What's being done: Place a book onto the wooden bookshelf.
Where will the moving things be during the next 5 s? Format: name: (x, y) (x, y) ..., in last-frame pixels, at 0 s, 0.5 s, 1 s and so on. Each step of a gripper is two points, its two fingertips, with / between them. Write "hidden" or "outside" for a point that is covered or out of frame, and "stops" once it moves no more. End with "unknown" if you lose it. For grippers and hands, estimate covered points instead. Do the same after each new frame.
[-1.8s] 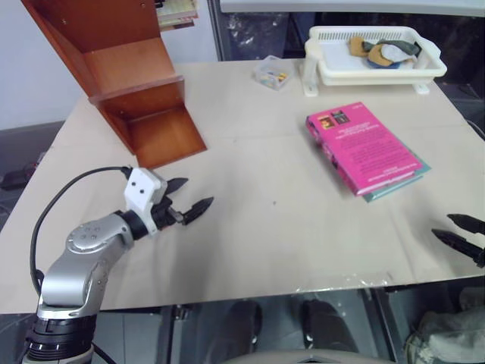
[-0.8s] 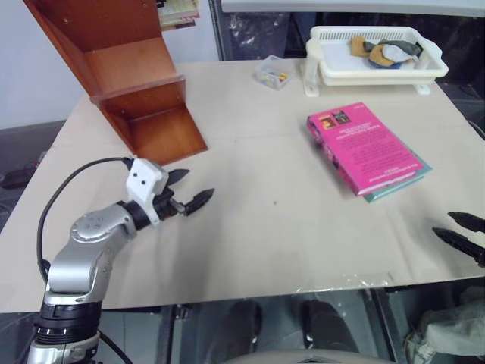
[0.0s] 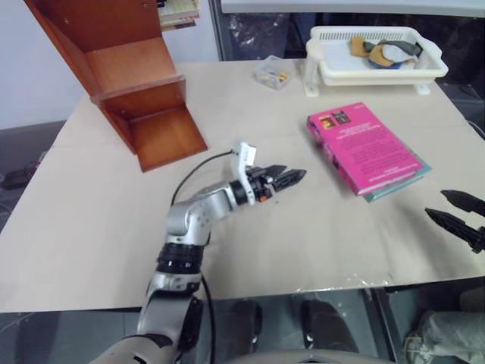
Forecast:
pink book: (363, 147) (363, 147) (363, 147) (363, 147) (363, 147) (363, 147) (360, 147) (355, 146) (349, 145) (337, 145) (322, 153)
teal book: (372, 153) (372, 153) (372, 153) (372, 153) (372, 153) (372, 153) (369, 152) (365, 151) (359, 150) (347, 151) (334, 160)
left gripper: (287, 166)/(307, 171) (302, 163)/(317, 165) (316, 160)/(327, 159) (327, 158)/(333, 155) (333, 150)/(345, 139) (304, 143)/(321, 148) (258, 136)/(275, 168) (232, 134)/(249, 174) (221, 135)/(240, 173) (215, 135)/(236, 171) (216, 135)/(237, 171)
right gripper: (440, 191)/(424, 209) (440, 193)/(424, 211) (441, 195)/(424, 214) (442, 197)/(424, 216) (441, 192)/(423, 211) (447, 172)/(426, 187) (441, 150)/(427, 152) (424, 147)/(417, 145) (402, 150)/(395, 151) (387, 157)/(376, 158) (378, 167)/(364, 169)

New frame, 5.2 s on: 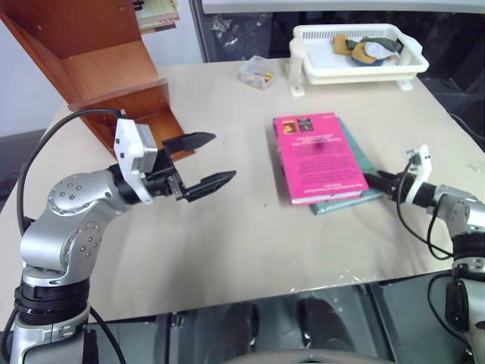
pink book: (318, 158) (303, 171) (312, 171) (312, 171) (312, 171) (316, 172) (318, 169) (305, 137) (286, 87) (260, 65) (246, 28)
teal book: (330, 165) (315, 175) (325, 176) (325, 176) (325, 176) (329, 177) stops
left gripper: (217, 136)/(237, 171) (214, 136)/(236, 169) (221, 142)/(242, 162) (271, 165)/(283, 158) (271, 171)/(280, 161) (288, 180)/(297, 161) (294, 179)/(300, 168) (282, 152)/(289, 147) (262, 109)/(272, 113) (254, 61)/(260, 74) (239, 28)/(242, 45)
right gripper: (375, 171)/(361, 174) (363, 177)/(348, 182) (403, 176)/(389, 179) (411, 163)/(400, 181) (405, 167)/(395, 188) (402, 167)/(392, 188) (401, 167)/(391, 188) (401, 166)/(394, 186) (402, 162)/(399, 182) (398, 149)/(396, 166) (390, 140)/(389, 156)

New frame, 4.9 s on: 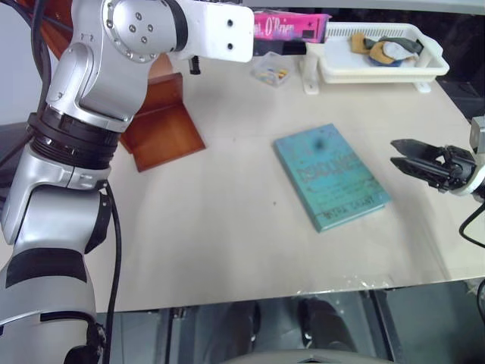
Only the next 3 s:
pink book: (254, 27) (216, 32) (178, 38) (135, 44) (134, 63) (136, 69) (136, 69)
teal book: (331, 177) (328, 175) (324, 173) stops
left gripper: (246, 27)/(249, 44) (211, 32)/(214, 48) (176, 36)/(179, 53) (136, 42)/(139, 58) (131, 53)/(136, 70) (127, 41)/(137, 80) (140, 29)/(155, 73)
right gripper: (390, 143)/(390, 158) (387, 128)/(387, 144) (383, 113)/(385, 130) (381, 101)/(383, 118) (383, 102)/(385, 119) (385, 104)/(386, 120) (390, 112)/(390, 128)

